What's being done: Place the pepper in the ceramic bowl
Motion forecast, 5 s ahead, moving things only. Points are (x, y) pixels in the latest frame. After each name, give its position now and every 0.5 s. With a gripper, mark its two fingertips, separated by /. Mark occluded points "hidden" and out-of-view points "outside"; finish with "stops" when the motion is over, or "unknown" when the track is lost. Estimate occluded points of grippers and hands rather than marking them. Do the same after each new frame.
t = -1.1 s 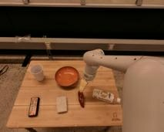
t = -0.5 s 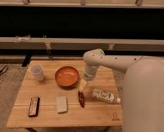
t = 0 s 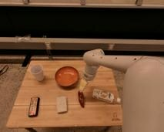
dark red pepper: (81, 99) (81, 99) (81, 99) (81, 99) (81, 99) (81, 99) (81, 99) (81, 99) (82, 96) (82, 89) (78, 80)
robot's right gripper: (90, 82)/(81, 92) (90, 82)/(81, 92) (90, 82)/(81, 92) (89, 83)/(80, 95) (86, 89)/(76, 102) (85, 91)/(76, 105) (85, 93)/(76, 106) (84, 96)/(79, 104) (83, 98)/(82, 99) (85, 90)/(84, 91) (80, 81)/(79, 82)

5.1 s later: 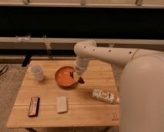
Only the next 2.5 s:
dark red pepper: (77, 78) (73, 77) (69, 75) (66, 74) (66, 76) (67, 77)
robot's right gripper: (78, 80)/(77, 80) (71, 75)/(71, 75) (69, 72)/(66, 78) (69, 70)/(63, 81) stops

